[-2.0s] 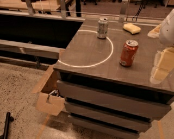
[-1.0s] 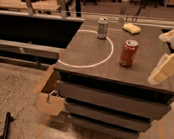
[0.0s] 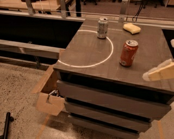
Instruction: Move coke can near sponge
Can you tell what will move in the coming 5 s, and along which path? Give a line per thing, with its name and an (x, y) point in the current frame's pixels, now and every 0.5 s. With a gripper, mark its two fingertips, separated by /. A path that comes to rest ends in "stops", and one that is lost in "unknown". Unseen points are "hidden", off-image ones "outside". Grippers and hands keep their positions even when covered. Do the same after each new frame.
red coke can: (129, 53) (129, 53) (129, 53) (129, 53) (129, 53) (129, 53) (129, 53) (129, 53) (130, 51) (131, 49) (133, 42)
robot gripper: (145, 77)/(172, 43) (141, 77)/(173, 48) (137, 74)/(170, 52) (134, 73)/(166, 50) (131, 71)/(163, 49) (127, 69)/(157, 48) (121, 67)/(149, 48) (119, 63)/(145, 46) (121, 58)/(141, 45) (123, 53)/(138, 44) (125, 45)/(138, 37)

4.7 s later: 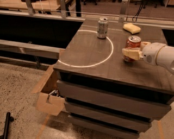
red coke can: (132, 49) (134, 39) (139, 32) (145, 28) (145, 28) (149, 25) (151, 24) (151, 24) (150, 25) (148, 26) (147, 27)
robot gripper: (124, 51)/(137, 43) (126, 42)/(139, 33) (131, 35)/(144, 26) (137, 32)/(149, 23) (137, 32)/(150, 23) (141, 28)/(154, 20) (142, 26)/(156, 20) (142, 25)/(156, 21) (141, 26)/(154, 22) (140, 27)/(153, 23) (139, 29)/(152, 24)

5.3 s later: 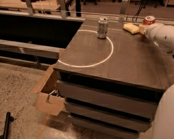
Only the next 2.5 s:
robot gripper: (139, 28)/(152, 24) (137, 30)/(150, 26) (137, 32)/(151, 27) (133, 33)/(156, 28) (137, 35)/(164, 29) (142, 37)/(169, 30)

